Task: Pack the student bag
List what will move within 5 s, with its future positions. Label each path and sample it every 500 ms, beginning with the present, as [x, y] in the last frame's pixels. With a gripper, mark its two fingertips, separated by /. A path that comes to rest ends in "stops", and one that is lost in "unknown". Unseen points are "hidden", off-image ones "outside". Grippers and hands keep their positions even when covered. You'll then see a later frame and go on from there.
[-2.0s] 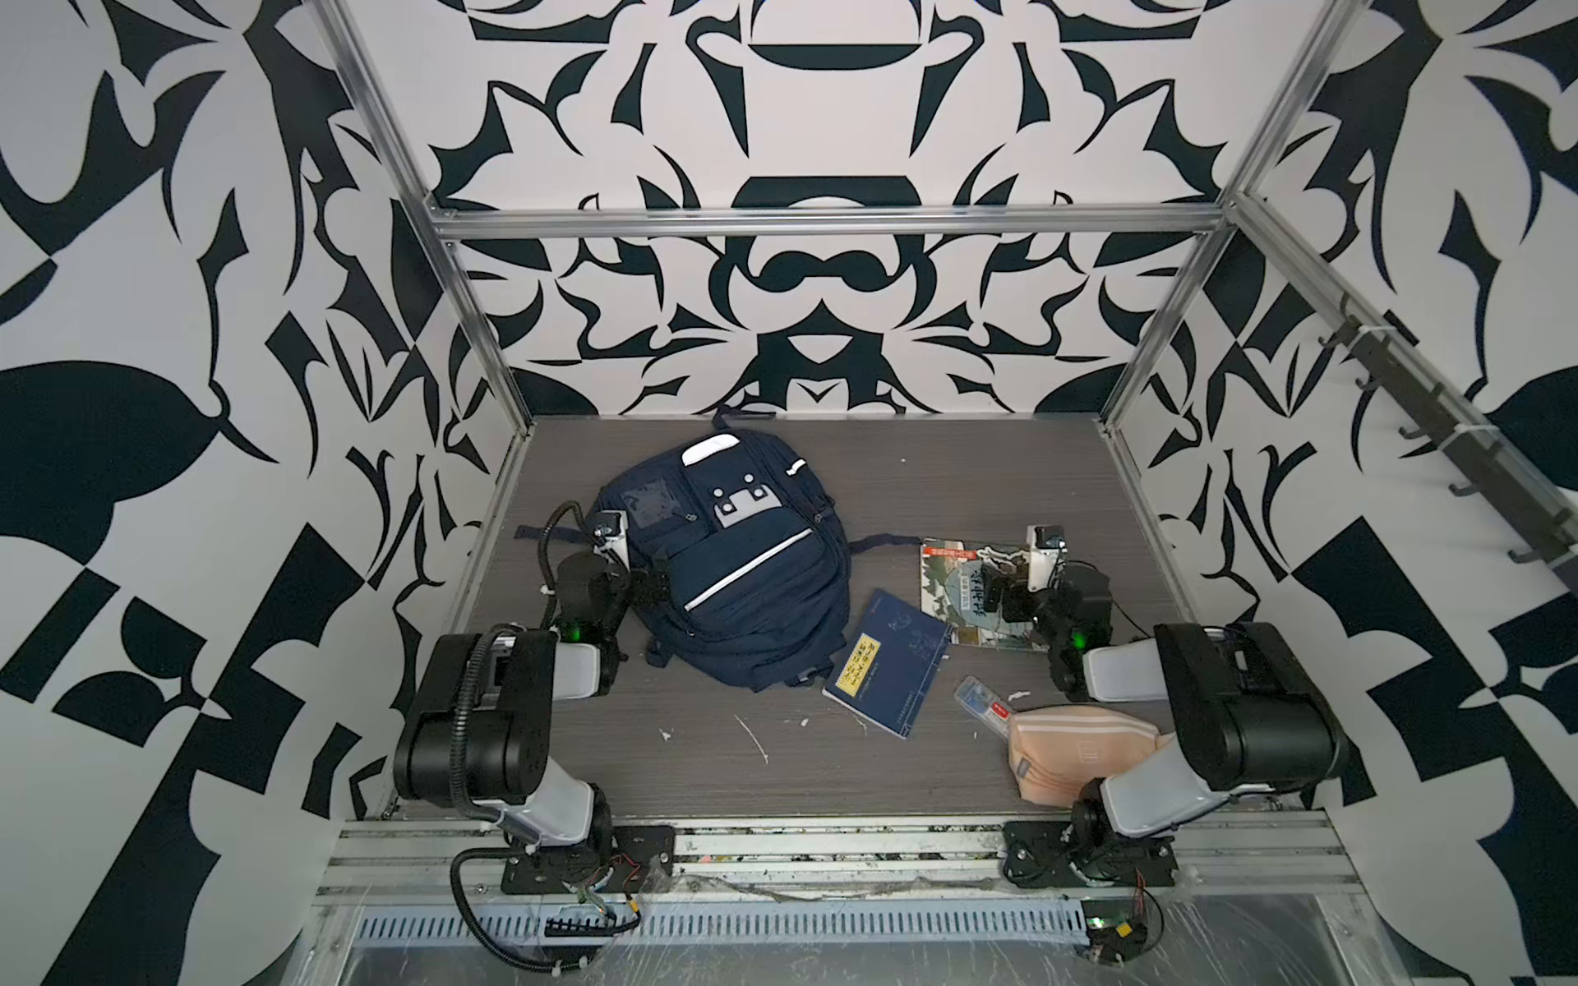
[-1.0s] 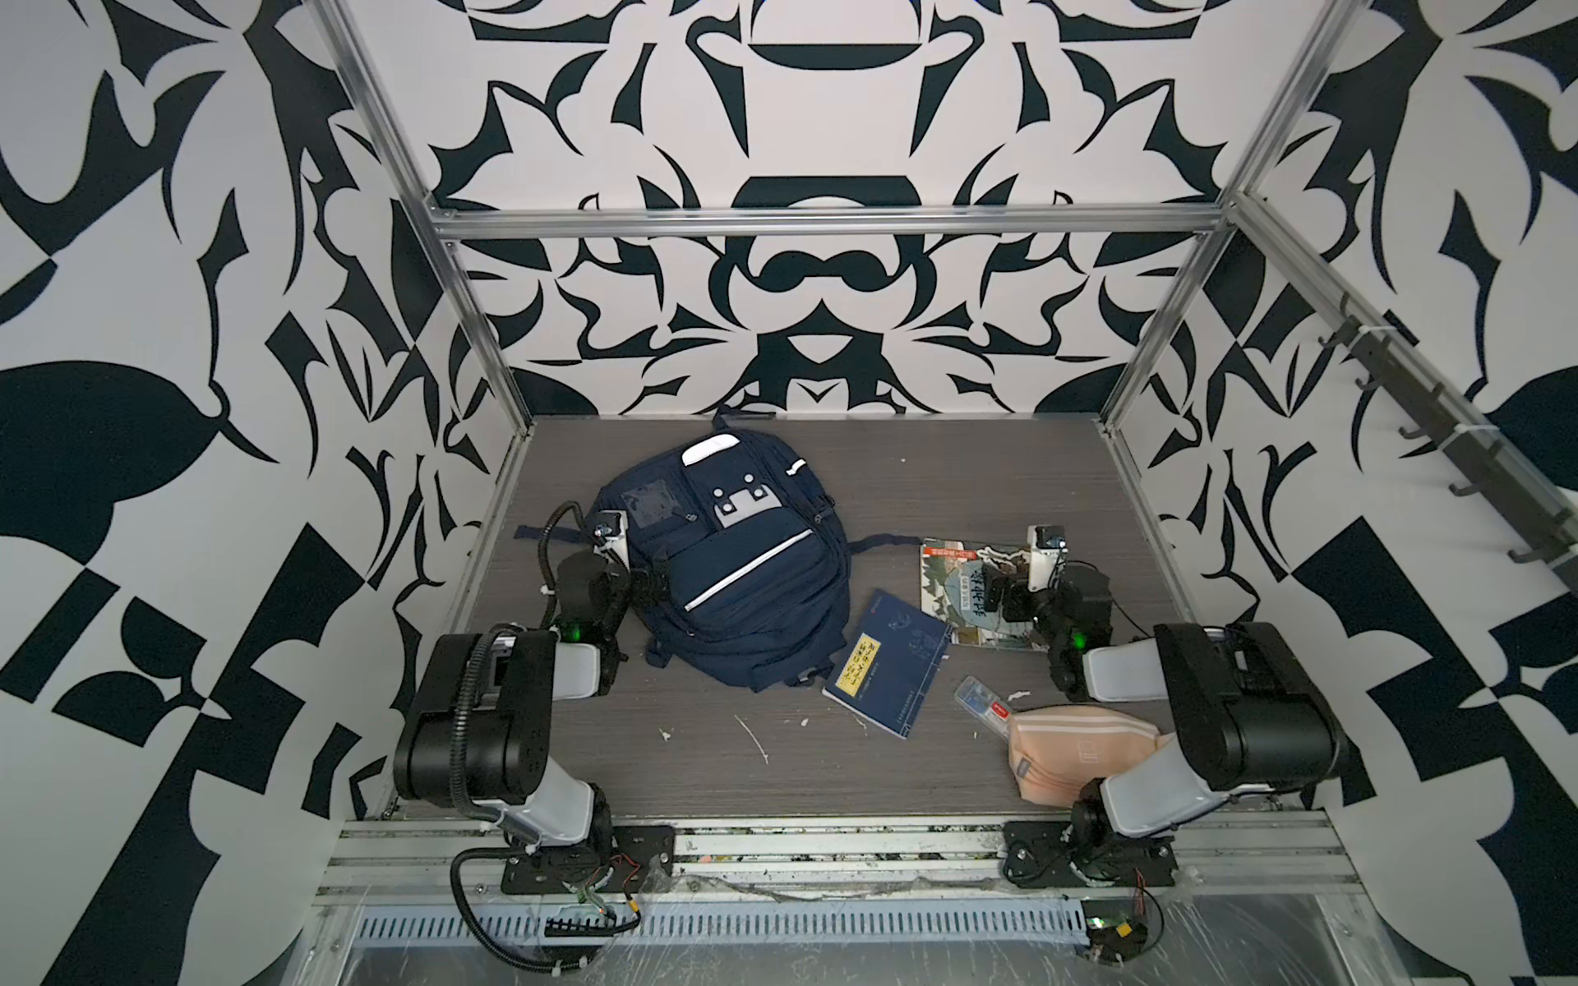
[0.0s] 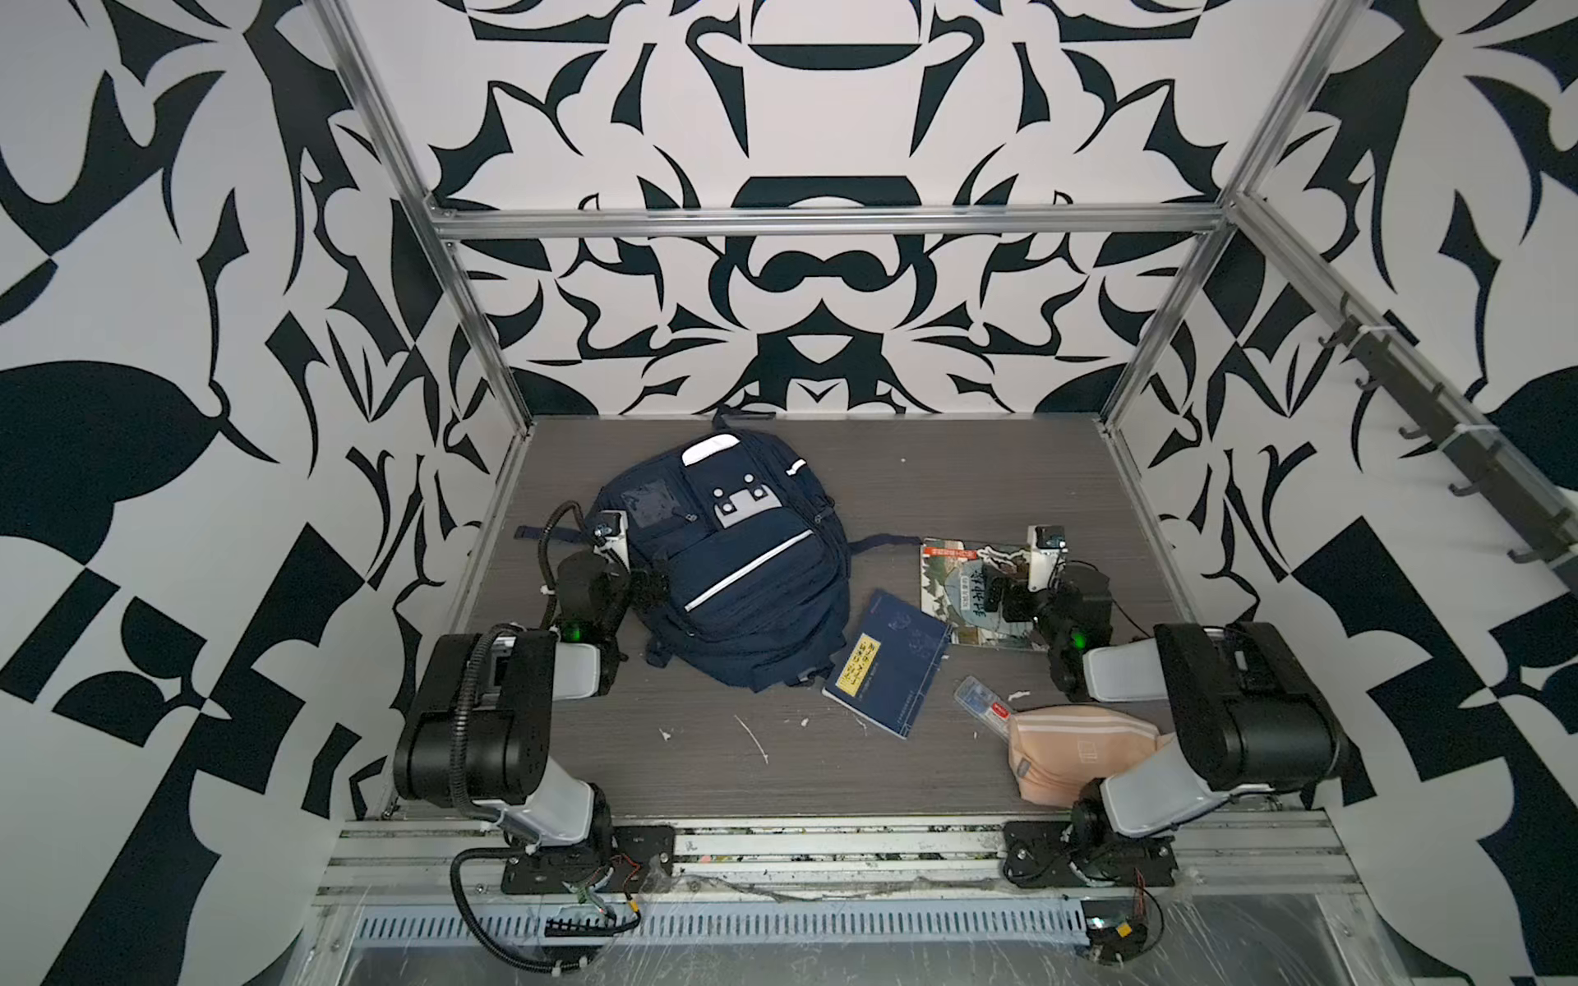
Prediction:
navy blue backpack: [732, 557] [732, 557] [732, 557] [732, 557] [732, 557] [732, 557] [728, 556] [719, 553] [728, 564] [778, 590] [784, 593]
left gripper: [666, 574]/[666, 594] [666, 574]/[666, 594] [656, 550]/[656, 569] [754, 531]/[754, 555] [813, 546]/[807, 571] [836, 564]/[816, 578] [834, 555]/[815, 564] [825, 569]/[808, 577] [810, 555]/[800, 560] [811, 541]/[803, 546] [814, 542]/[807, 547]
right gripper: [984, 574]/[984, 601] [984, 574]/[984, 601] [1016, 523]/[1013, 564] [936, 510]/[936, 544] [881, 515]/[883, 547] [881, 536]/[884, 566] [906, 545]/[901, 567] [911, 524]/[904, 544] [905, 515]/[898, 532] [889, 499]/[883, 511] [879, 507]/[875, 518]

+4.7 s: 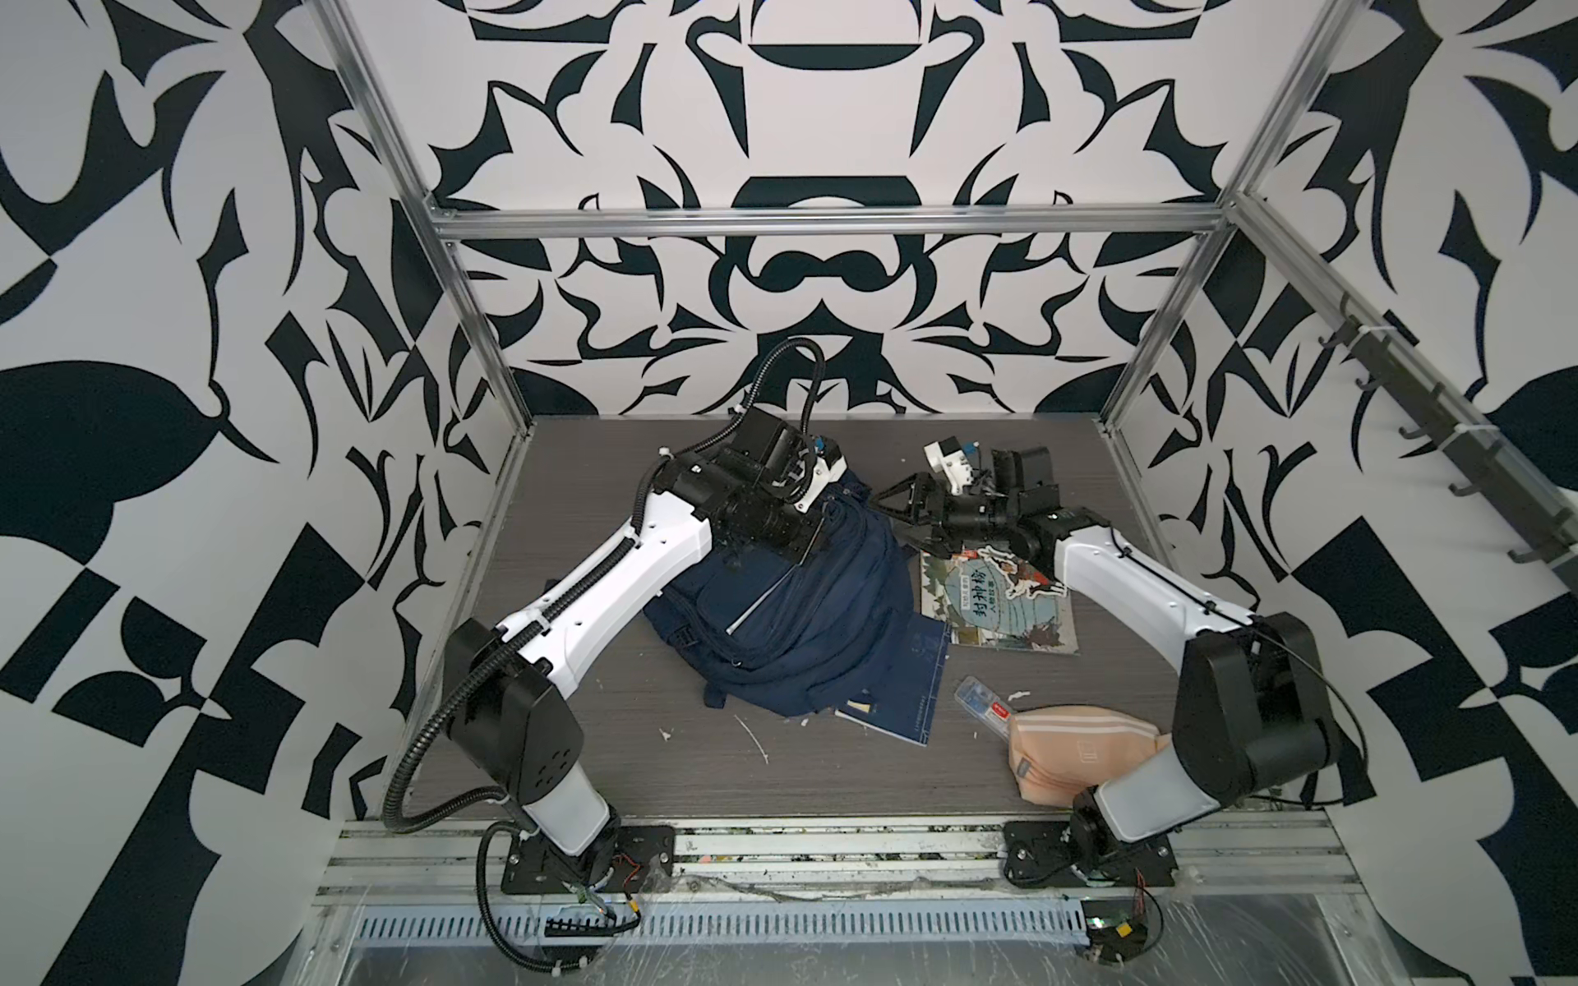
left gripper: [814, 542]/[806, 547] [815, 542]/[808, 547] [823, 548]/[815, 553] [855, 574]/[844, 582] [888, 600]/[873, 611] [898, 624]/[881, 634] [875, 633]/[862, 637] [836, 598]/[827, 602] [800, 545]/[793, 553] [809, 528]/[804, 535] [812, 527]/[807, 534]
right gripper: [880, 493]/[875, 505] [879, 516]/[875, 527] [885, 535]/[882, 546] [918, 538]/[915, 552] [951, 541]/[949, 558] [977, 542]/[976, 561] [987, 543]/[987, 561] [973, 558]/[981, 583] [944, 574]/[960, 607] [930, 567]/[937, 589] [925, 571]/[934, 593]

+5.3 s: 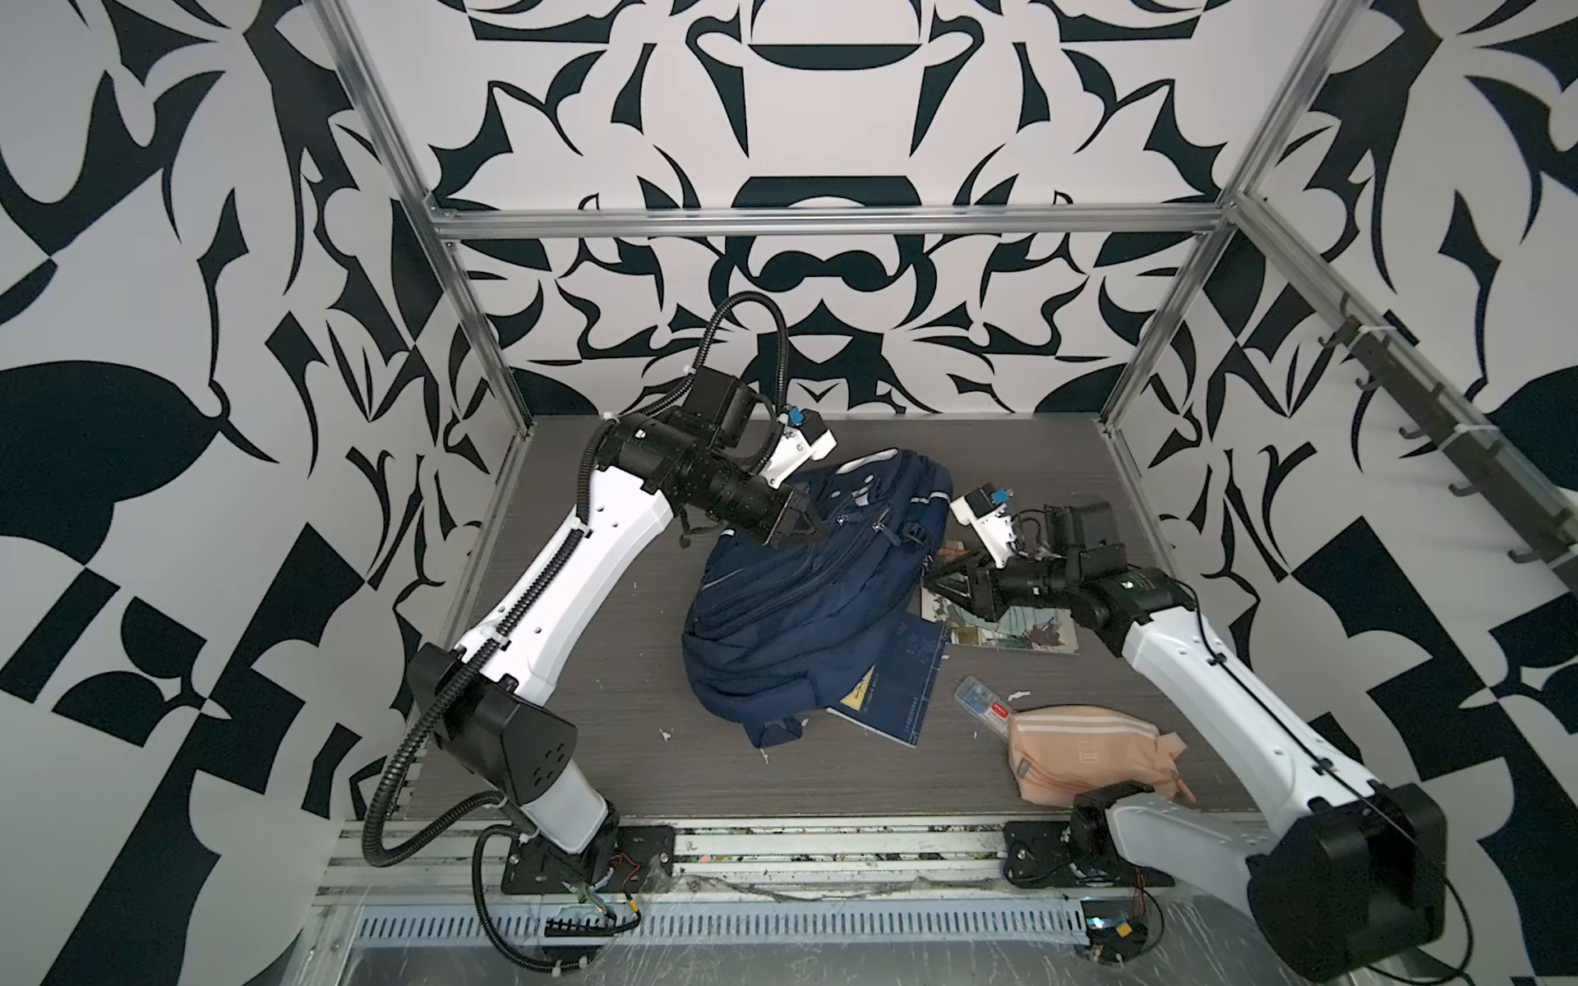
navy blue backpack: [811, 589] [814, 587] [814, 582] [801, 572] [780, 564] [779, 566] [799, 587] [797, 587] [802, 577] [804, 551] [804, 546]
left gripper: [814, 525]/[809, 532] [816, 523]/[811, 530] [819, 520]/[814, 528] [806, 513]/[801, 520] [797, 497]/[792, 505] [796, 525]/[790, 533] [801, 599]/[792, 609] [824, 609]/[812, 617] [821, 584]/[810, 591] [814, 524]/[807, 531] [825, 514]/[818, 521]
right gripper: [925, 574]/[932, 589] [922, 572]/[927, 584] [920, 569]/[925, 579] [907, 597]/[912, 606] [866, 605]/[871, 615] [860, 611]/[865, 621] [897, 621]/[900, 631] [906, 621]/[908, 631] [915, 617]/[918, 627] [898, 600]/[900, 610] [847, 617]/[852, 627]

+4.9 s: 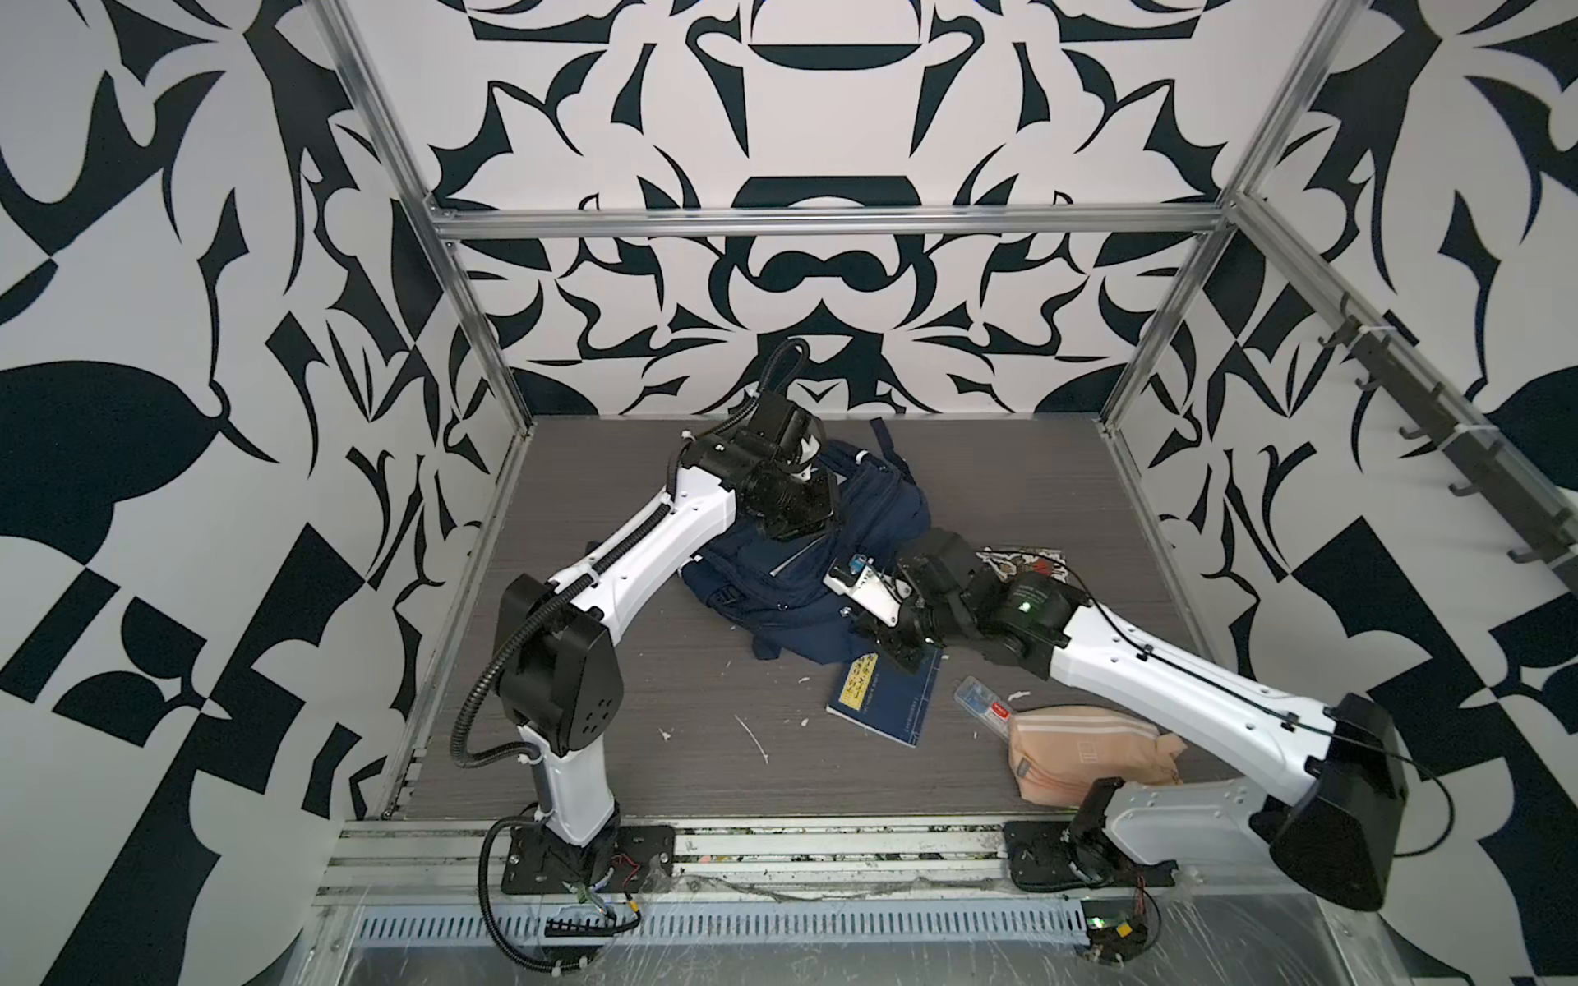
navy blue backpack: [804, 547] [804, 540] [799, 536] [793, 535] [796, 535] [799, 530] [789, 528] [780, 531] [753, 532] [747, 543] [735, 545]
left gripper: [826, 518]/[819, 525] [824, 499]/[816, 507] [826, 491]/[818, 499] [826, 507]/[819, 514] [826, 510]/[819, 518] [843, 510]/[836, 518] [849, 506]/[842, 514] [818, 489]/[812, 496] [772, 483]/[767, 491] [766, 515]/[760, 523] [785, 573]/[776, 588]
right gripper: [848, 616]/[853, 626] [841, 621]/[846, 631] [843, 621]/[848, 631] [811, 635]/[816, 645] [799, 636]/[804, 646] [769, 629]/[774, 638] [732, 622]/[737, 632] [756, 628]/[756, 649] [864, 620]/[875, 646] [938, 606]/[940, 628] [931, 619]/[930, 638]

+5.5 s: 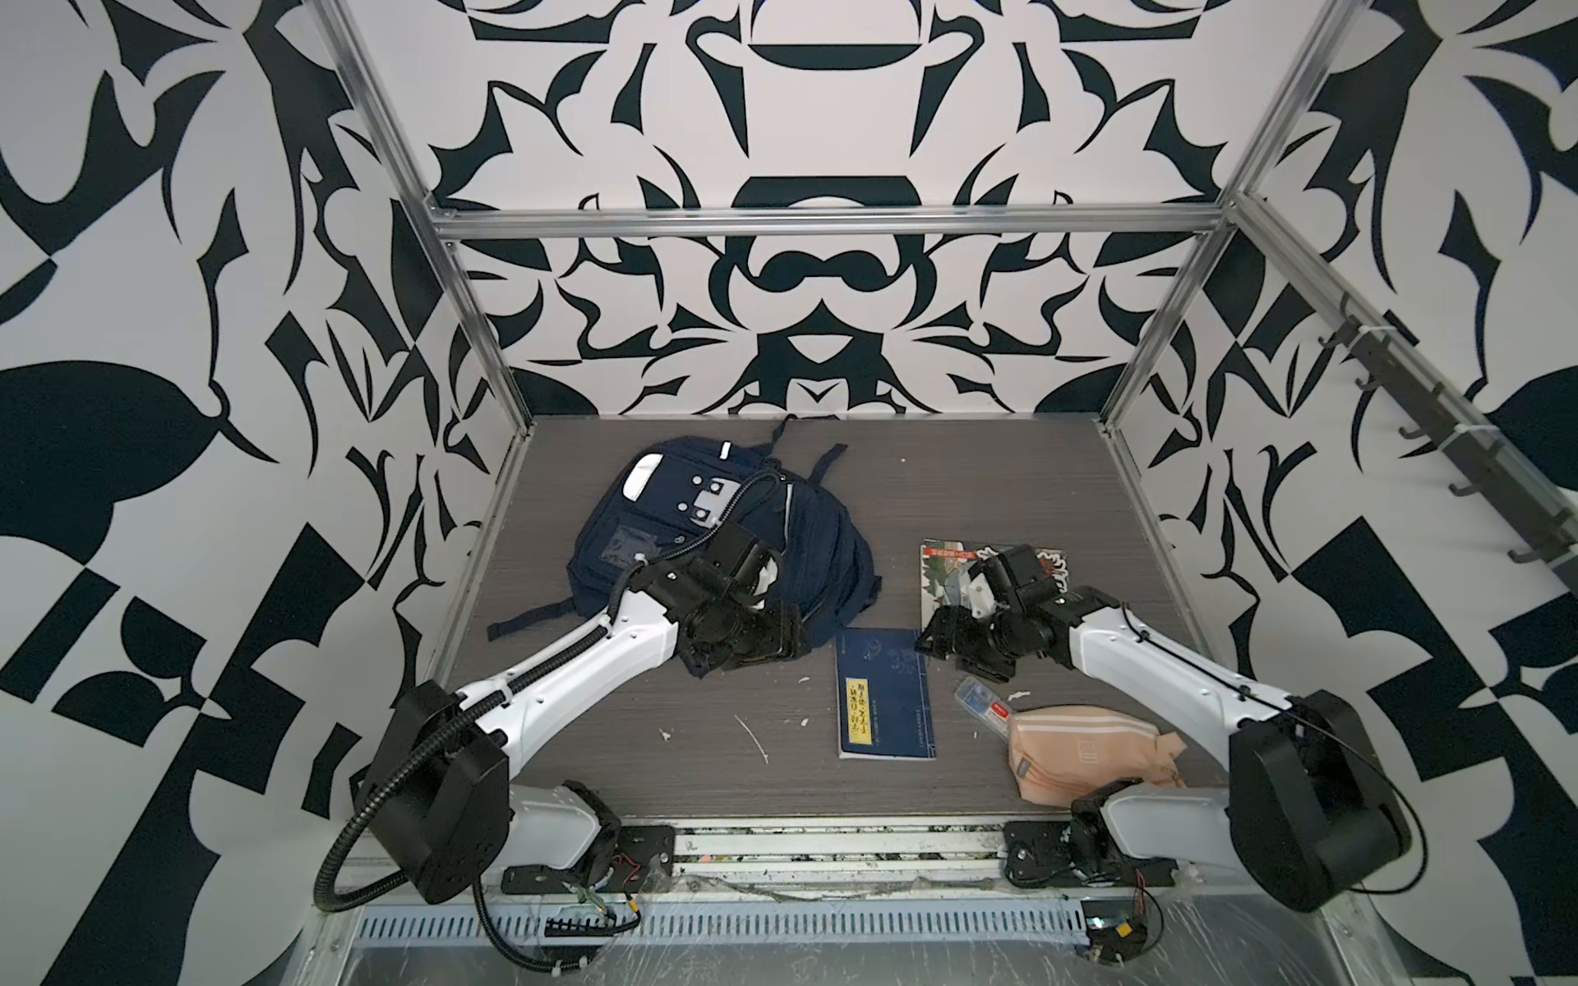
colorful picture book: [996, 597] [995, 594] [993, 592] [991, 589] [987, 582] [984, 574] [969, 554] [931, 536] [873, 579] [880, 587] [880, 594]
left gripper: [804, 631]/[792, 653] [854, 607]/[844, 628] [913, 582]/[905, 603] [971, 557]/[967, 577] [975, 565]/[970, 583] [979, 572]/[974, 590] [954, 553]/[948, 570] [892, 500]/[881, 519] [843, 463]/[828, 498] [843, 495]/[848, 520] [853, 550]/[856, 560]
right gripper: [925, 631]/[920, 648] [958, 621]/[956, 642] [997, 609]/[998, 634] [1035, 597]/[1041, 626] [1025, 593]/[1031, 617] [1015, 589]/[1022, 607] [999, 562]/[1005, 575] [965, 525]/[968, 533] [905, 555]/[907, 562] stops

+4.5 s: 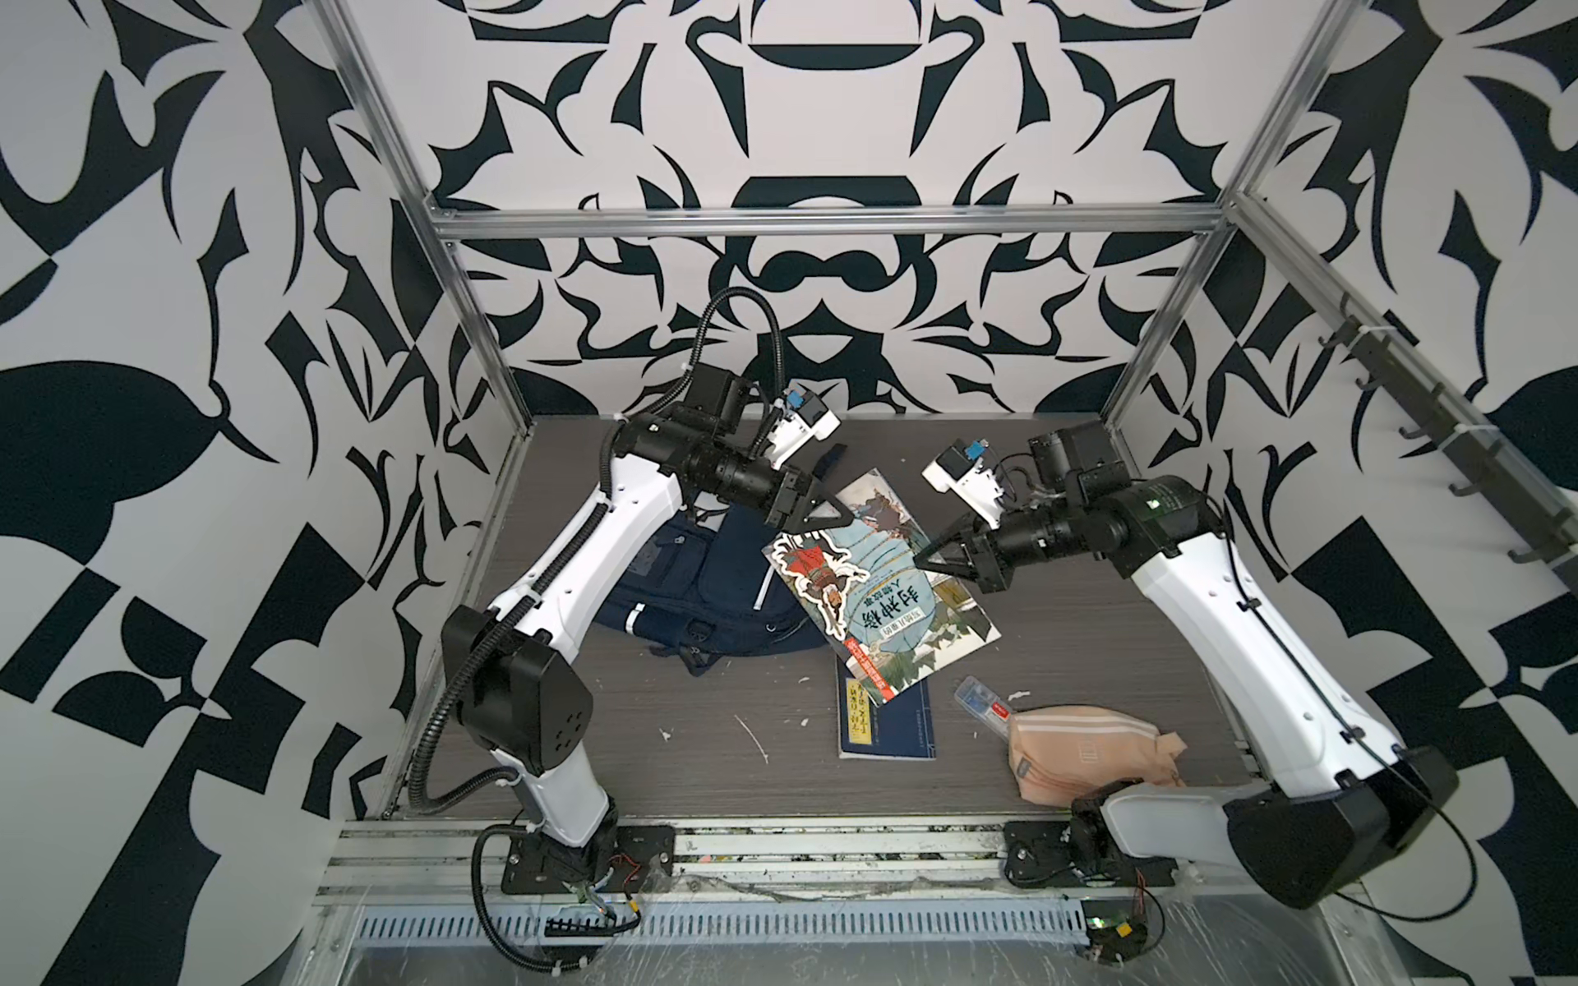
colorful picture book: [880, 587] [880, 594] [878, 596] [870, 561] [864, 529] [869, 515] [872, 515] [922, 527] [937, 544] [927, 555] [925, 559]
left gripper: [843, 495]/[848, 520] [853, 550]/[856, 560] [851, 554]/[852, 563] [838, 523]/[838, 533] [825, 492]/[825, 502] [829, 478]/[829, 488] [833, 470]/[831, 484] [823, 480]/[817, 503] [833, 519]/[816, 535] [830, 539]/[812, 550] [811, 527]/[799, 532]
right gripper: [912, 557]/[915, 564] [907, 564]/[910, 572] [913, 541]/[918, 558] [956, 529]/[966, 553] [957, 555]/[971, 580] [928, 549]/[934, 563] [924, 545]/[927, 555] [954, 551]/[957, 559] [969, 566]/[972, 573] [964, 573]/[966, 581] [960, 574]/[962, 582]

